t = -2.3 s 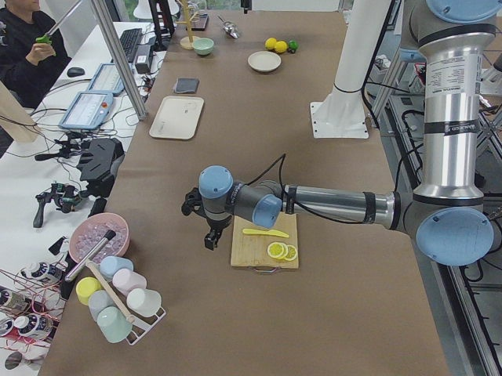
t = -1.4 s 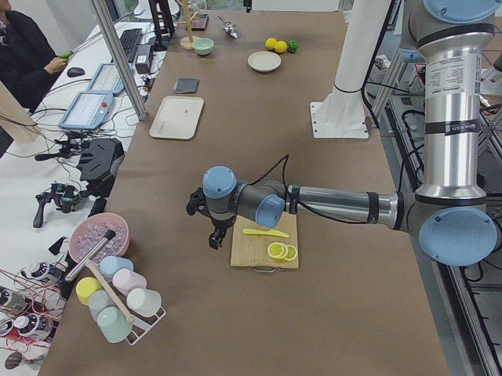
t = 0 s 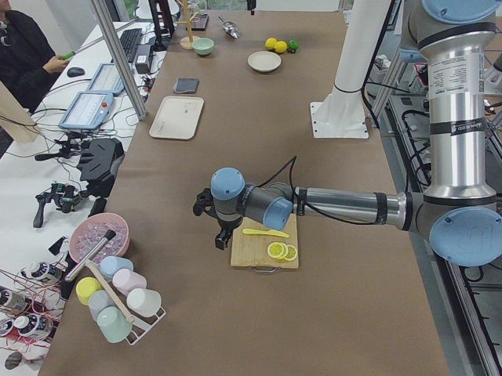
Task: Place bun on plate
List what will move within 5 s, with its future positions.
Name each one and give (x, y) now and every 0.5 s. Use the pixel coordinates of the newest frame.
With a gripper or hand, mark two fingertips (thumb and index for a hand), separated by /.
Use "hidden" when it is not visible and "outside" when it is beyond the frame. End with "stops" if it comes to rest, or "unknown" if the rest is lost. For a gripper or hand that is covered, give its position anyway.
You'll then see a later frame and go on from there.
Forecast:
round cream plate: (264, 61) (264, 61) (264, 61) (264, 61) (262, 62) (261, 63) (259, 70) (256, 89) (254, 108) (257, 112) (257, 114)
robot's left gripper: (225, 245)/(237, 223) (225, 245)/(238, 223) (224, 248)/(237, 226) (223, 246)/(236, 224) (222, 242)/(235, 221) (221, 239)/(234, 218) (221, 238)/(235, 217) (229, 233)/(240, 210) (241, 213)/(247, 191) (246, 206)/(253, 187) (244, 204)/(251, 187)
robot's right gripper: (253, 17)/(250, 13) (252, 18)/(249, 14) (252, 32)/(251, 28) (256, 46)/(254, 42) (258, 55)/(255, 52) (258, 57)/(257, 56) (254, 59)/(254, 59) (248, 74)/(248, 74) (257, 97)/(257, 97) (260, 103)/(260, 102) (260, 103)/(260, 103)

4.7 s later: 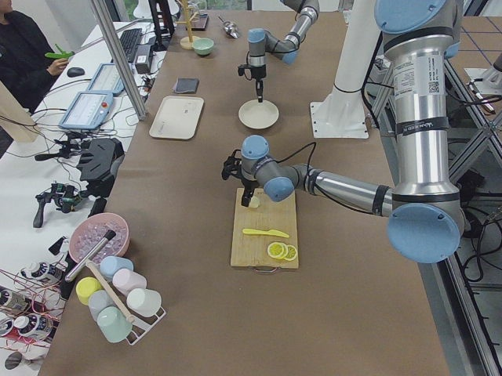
small pale bun: (253, 201) (253, 201) (252, 198) (248, 187) (244, 177) (245, 157) (251, 129) (255, 115) stops
person's hand: (63, 59)/(68, 60) (63, 59)/(68, 61) (62, 59)/(68, 61) (58, 56)/(67, 61) (54, 53)/(66, 62) (54, 53)/(65, 62) (58, 56)/(66, 61) (60, 57)/(66, 61) (60, 57)/(66, 62) (58, 55)/(64, 60) (56, 52)/(62, 56)
robot's left gripper: (246, 204)/(253, 186) (244, 206)/(251, 189) (247, 208)/(253, 193) (250, 208)/(254, 200) (248, 197)/(251, 191) (242, 153)/(244, 147) (255, 122)/(256, 117) (255, 118)/(256, 114) (257, 119)/(257, 114) (256, 117)/(257, 107) (241, 125)/(245, 111)
robot's right gripper: (260, 103)/(260, 103) (259, 103)/(259, 103) (255, 102)/(256, 98) (252, 100)/(255, 95) (251, 98)/(254, 93) (242, 88)/(245, 83) (237, 69)/(239, 65) (240, 58)/(240, 54) (240, 52)/(240, 48) (239, 46)/(239, 42) (239, 42)/(239, 38)

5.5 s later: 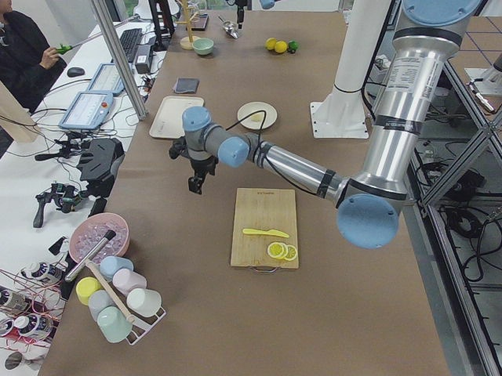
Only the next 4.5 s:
person's hand: (53, 49)/(60, 52) (53, 48)/(59, 51) (53, 49)/(61, 54) (54, 51)/(64, 57) (55, 53)/(67, 60) (59, 56)/(68, 60) (60, 57)/(69, 60) stops
robot's left gripper: (199, 194)/(212, 177) (184, 256)/(200, 233) (198, 261)/(211, 237) (201, 262)/(214, 237) (205, 262)/(217, 238) (205, 264)/(218, 239) (203, 270)/(215, 246) (202, 267)/(213, 242) stops
robot's right gripper: (240, 30)/(239, 26) (245, 27)/(243, 22) (246, 21)/(245, 17) (244, 16)/(243, 11) (243, 15)/(242, 10) stops

